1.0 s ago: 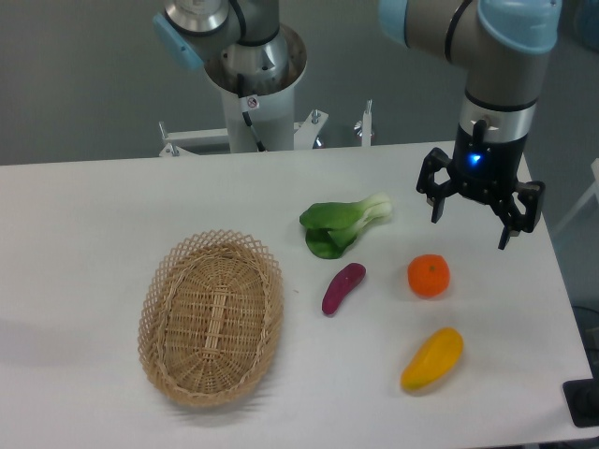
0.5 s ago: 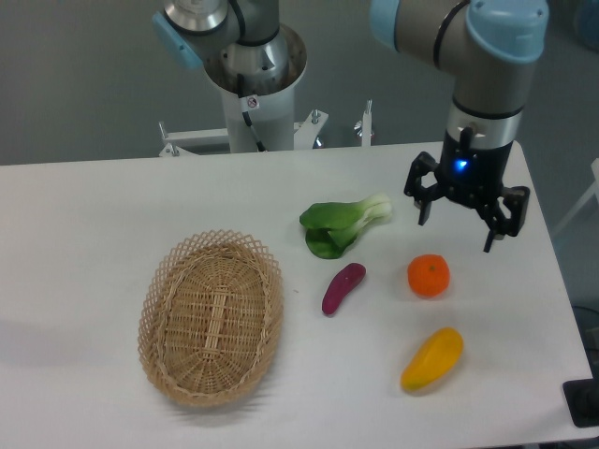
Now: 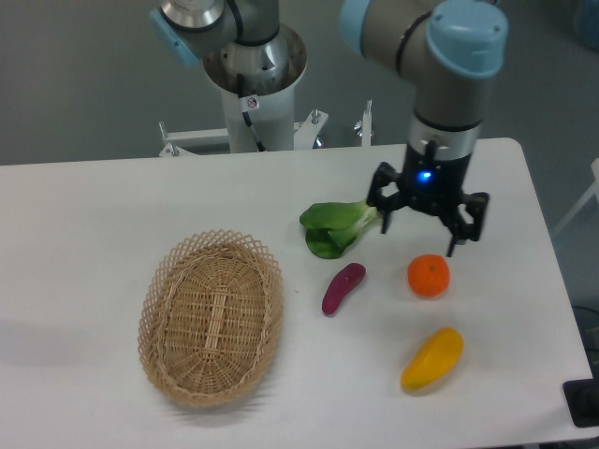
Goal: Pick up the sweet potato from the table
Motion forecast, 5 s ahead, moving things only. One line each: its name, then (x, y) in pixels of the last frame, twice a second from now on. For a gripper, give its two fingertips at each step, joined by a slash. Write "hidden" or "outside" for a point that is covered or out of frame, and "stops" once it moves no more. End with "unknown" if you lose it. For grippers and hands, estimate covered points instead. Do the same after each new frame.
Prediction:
purple sweet potato: (343, 288) (343, 288) (343, 288) (343, 288) (343, 288) (343, 288) (341, 290) (354, 297) (382, 294) (424, 254) (444, 236)
gripper: (452, 250)/(392, 230) (374, 261)/(319, 240) (348, 287)/(300, 267) (347, 296)/(306, 271) (357, 293)/(316, 268) (360, 290)/(320, 267) (346, 286)/(338, 281) (358, 292)/(351, 288) (388, 292)/(379, 287) (438, 243)/(429, 238) (454, 231)/(444, 227)

